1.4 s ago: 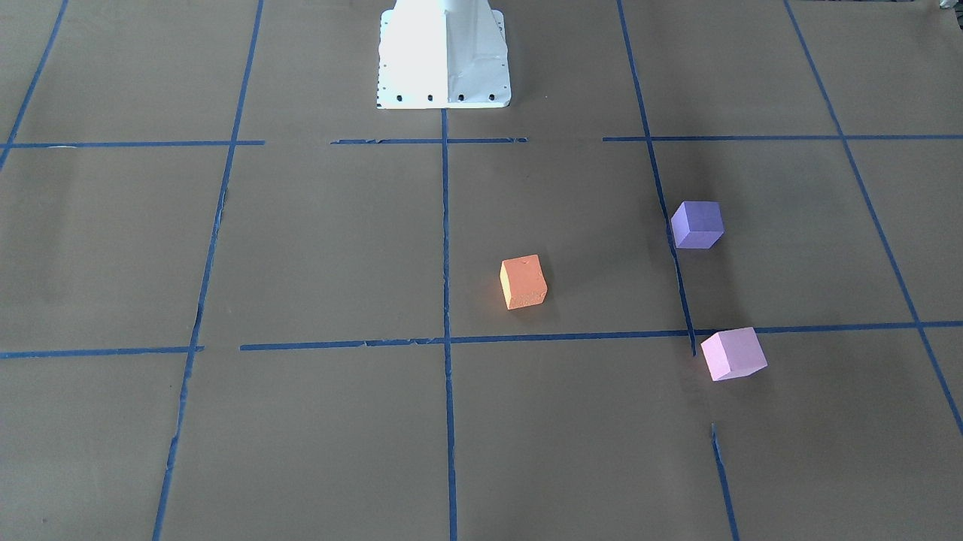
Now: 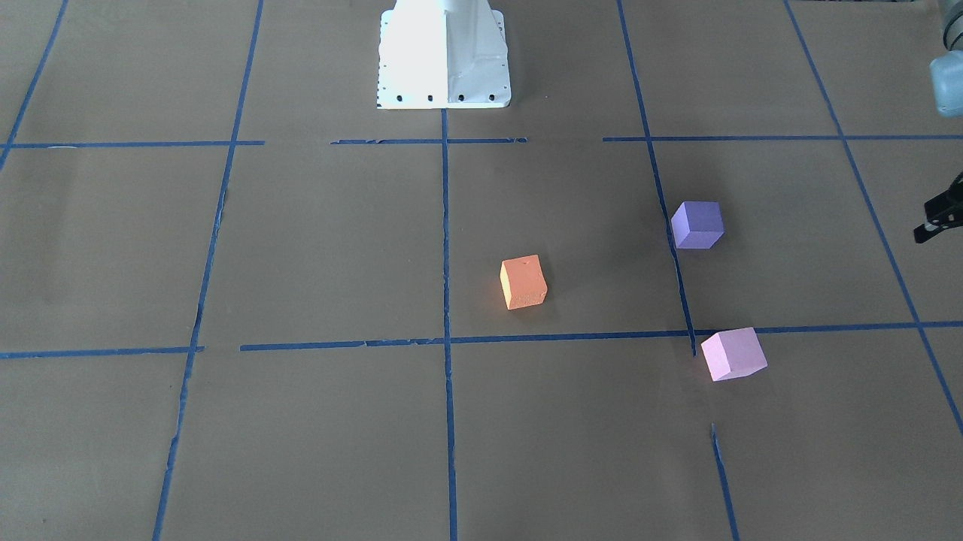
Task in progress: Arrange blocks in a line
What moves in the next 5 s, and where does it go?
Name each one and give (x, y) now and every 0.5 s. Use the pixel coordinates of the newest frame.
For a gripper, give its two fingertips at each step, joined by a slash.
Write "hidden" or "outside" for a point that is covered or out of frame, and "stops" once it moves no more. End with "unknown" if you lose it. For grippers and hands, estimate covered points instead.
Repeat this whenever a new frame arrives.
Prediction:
orange cube: (522, 281) (522, 281) (522, 281) (522, 281) (522, 281) (534, 278) (628, 283) (713, 289) (711, 295) stops
robot's left gripper: outside/(915, 243) (753, 272)/(696, 266) (603, 281)/(549, 284) (549, 287)/(497, 296) (545, 287)/(496, 296) (540, 285)/(509, 291) (655, 288)/(625, 289) (728, 300)/(697, 299) (732, 304)/(692, 302) (786, 304)/(728, 302) outside/(919, 279)

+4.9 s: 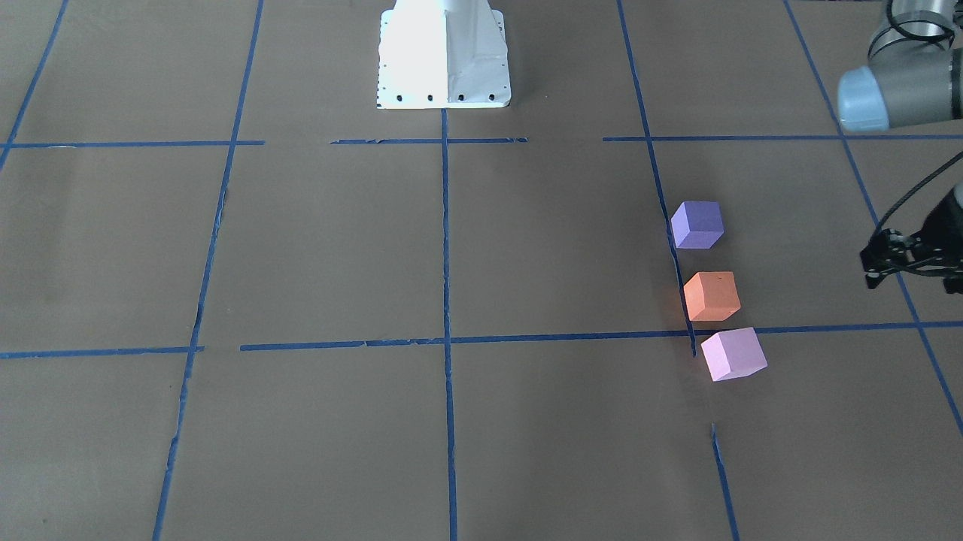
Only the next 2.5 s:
robot's left gripper: (938, 295)/(866, 289) outside outside stops

